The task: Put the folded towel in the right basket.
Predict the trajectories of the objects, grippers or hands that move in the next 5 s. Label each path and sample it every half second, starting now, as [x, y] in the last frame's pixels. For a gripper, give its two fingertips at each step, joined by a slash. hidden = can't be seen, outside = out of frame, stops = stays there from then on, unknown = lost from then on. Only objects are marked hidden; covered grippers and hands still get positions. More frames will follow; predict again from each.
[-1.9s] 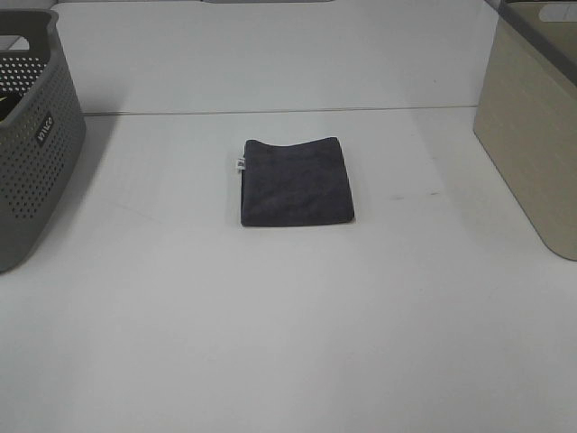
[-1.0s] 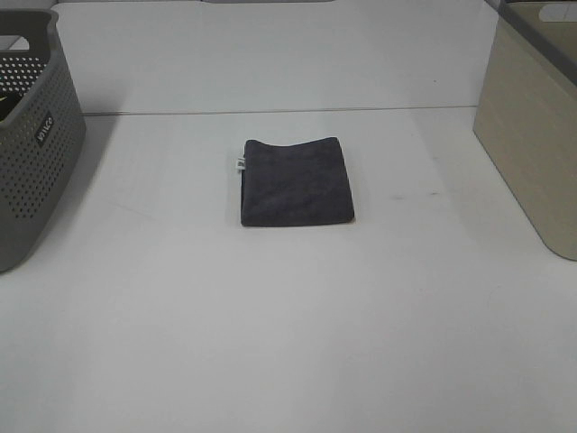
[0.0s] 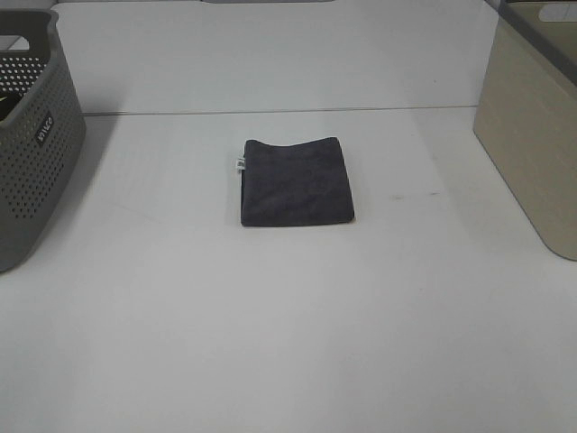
black robot gripper: outside outside outside outside outside outside outside outside [408, 71]/[478, 71] [354, 120]/[412, 124] [328, 156]/[375, 166]

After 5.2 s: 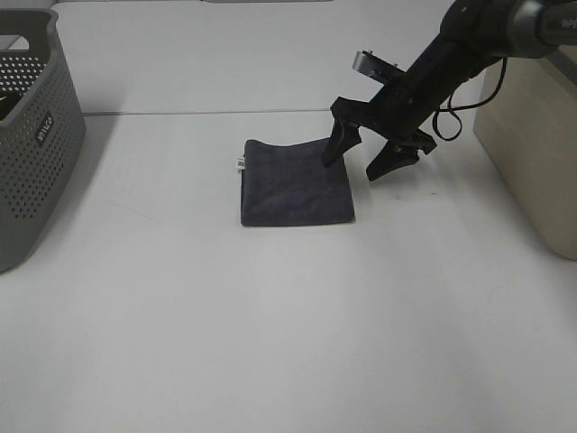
dark gray folded towel: [296, 183] [296, 183] [293, 182] [343, 95] [463, 12] [561, 16] hidden hidden hidden hidden hidden
black robot gripper: [326, 166]/[371, 180] [314, 176]/[354, 191] [318, 182]/[329, 185] [359, 75]/[365, 78] outside outside outside outside outside outside outside

